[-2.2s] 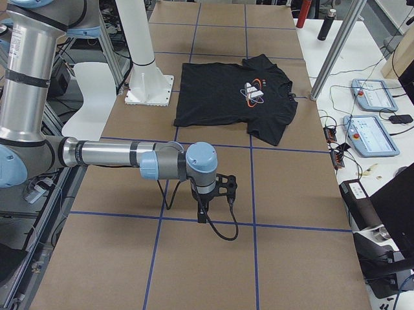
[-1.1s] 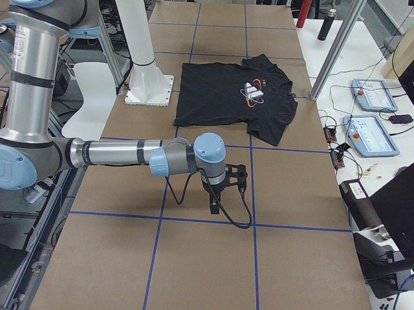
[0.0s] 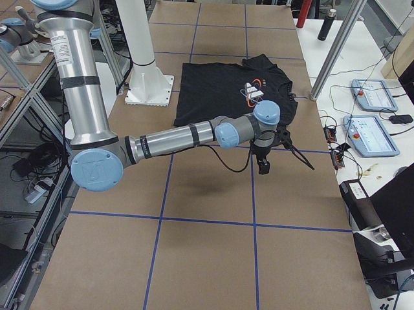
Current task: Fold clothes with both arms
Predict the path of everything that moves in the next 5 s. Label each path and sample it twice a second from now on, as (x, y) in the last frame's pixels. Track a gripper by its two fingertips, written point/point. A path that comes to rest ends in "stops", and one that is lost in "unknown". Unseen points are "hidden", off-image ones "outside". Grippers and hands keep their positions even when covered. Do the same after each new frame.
robot's left gripper: outside (260, 8)/(256, 13) (259, 13)/(255, 17) stops
robot's right gripper: (254, 154)/(261, 172) (262, 141)/(266, 157) (269, 137)/(271, 153) (270, 131)/(272, 145) (272, 135)/(274, 147) (272, 140)/(275, 150) (273, 142)/(275, 148) (274, 144)/(275, 147) (276, 144)/(276, 144) (279, 135)/(279, 135) (276, 113)/(276, 114)

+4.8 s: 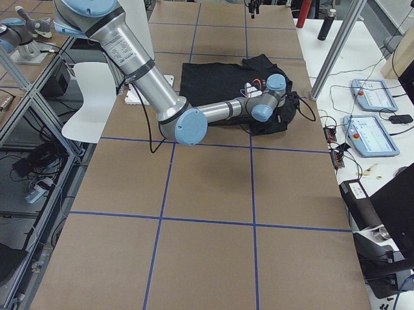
robot's left gripper: (257, 15)/(253, 19) (257, 15)/(253, 20) (257, 15)/(253, 19) (257, 15)/(253, 19) (257, 15)/(253, 20) (258, 15)/(253, 20) (259, 25)/(256, 29) (262, 37)/(262, 42) (264, 48)/(264, 54) (263, 52)/(263, 56) (263, 53)/(263, 57)
robot's right gripper: (277, 121)/(277, 121) (272, 103)/(272, 103) (272, 94)/(272, 94) (271, 94)/(271, 94) (270, 94)/(270, 95) (271, 87)/(271, 96) (273, 86)/(274, 96) (269, 102)/(274, 113) (265, 115)/(271, 128) stops

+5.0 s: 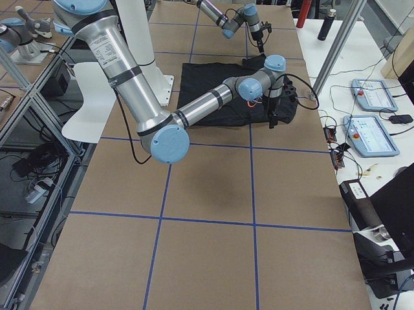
robot's left gripper: (263, 53)/(263, 57) (262, 54)/(263, 57) (263, 54)/(263, 57) (264, 55)/(264, 56) (265, 55)/(265, 55) (269, 60)/(269, 60) (266, 72)/(266, 72) (266, 77)/(266, 77) (264, 75)/(267, 77) (253, 68)/(255, 71) (233, 60)/(234, 61)
robot's right gripper: (266, 115)/(271, 128) (265, 115)/(271, 128) (265, 115)/(270, 128) (265, 115)/(270, 128) (265, 115)/(270, 128) (265, 116)/(270, 128) (265, 116)/(270, 129) (265, 116)/(270, 129) (264, 115)/(269, 128) (253, 111)/(255, 124) (226, 104)/(225, 117)

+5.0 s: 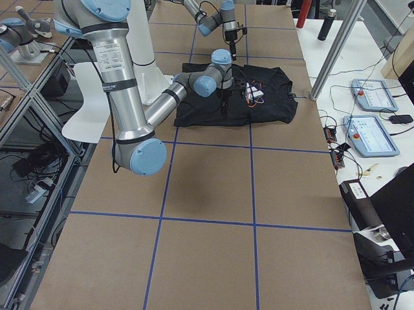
robot's left gripper: (234, 60)/(235, 62) (207, 57)/(207, 60) (189, 60)/(189, 64) (187, 60)/(187, 65) (186, 62)/(186, 66) (186, 64)/(186, 67) stops
robot's right gripper: (227, 104)/(226, 117) (201, 103)/(198, 115) (186, 104)/(183, 116) (185, 102)/(182, 114) (184, 102)/(181, 114) (184, 102)/(181, 114) (184, 102)/(181, 114) (184, 103)/(181, 115) (182, 106)/(179, 118) (181, 108)/(179, 120) (180, 115)/(178, 126)

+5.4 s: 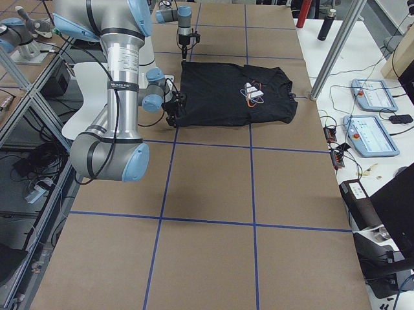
black printed T-shirt: (235, 95) (235, 95) (235, 95) (235, 95) (235, 95) (227, 92) (219, 88) (213, 86) (214, 86) (220, 88) (226, 89)
robot's left gripper: (184, 64)/(184, 65) (184, 64)/(184, 65) (184, 64)/(184, 65) (184, 64)/(184, 64) (184, 64)/(184, 64) (182, 62)/(182, 62) (172, 49)/(172, 49) (167, 38)/(167, 38) (180, 40)/(180, 40) (202, 39)/(202, 39) (215, 36)/(215, 36)
robot's right gripper: (178, 117)/(176, 127) (176, 119)/(174, 126) (175, 121)/(174, 127) (175, 122)/(174, 126) (175, 123)/(175, 124) (175, 119)/(175, 119) (164, 109)/(164, 109) (151, 95)/(151, 95) (170, 98)/(170, 98) (194, 100)/(194, 100) (209, 97)/(209, 97)

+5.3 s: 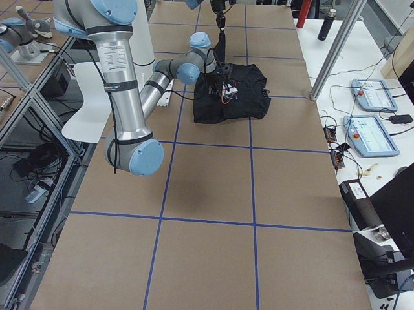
robot's left gripper: (223, 36)/(223, 36) (234, 38)/(234, 38) (243, 44)/(243, 44) (250, 52)/(250, 52) (249, 57)/(249, 57) (248, 60)/(248, 60) (248, 60)/(248, 60) (251, 53)/(251, 56) (243, 45)/(243, 49) (223, 49)/(221, 52) (209, 58)/(208, 60)
robot's right gripper: (218, 96)/(218, 96) (235, 98)/(235, 98) (247, 100)/(247, 100) (253, 105)/(253, 105) (258, 113)/(258, 113) (258, 117)/(258, 117) (258, 118)/(258, 118) (263, 107)/(261, 114) (261, 104)/(260, 116) (255, 108)/(255, 121) (255, 108)/(255, 121)

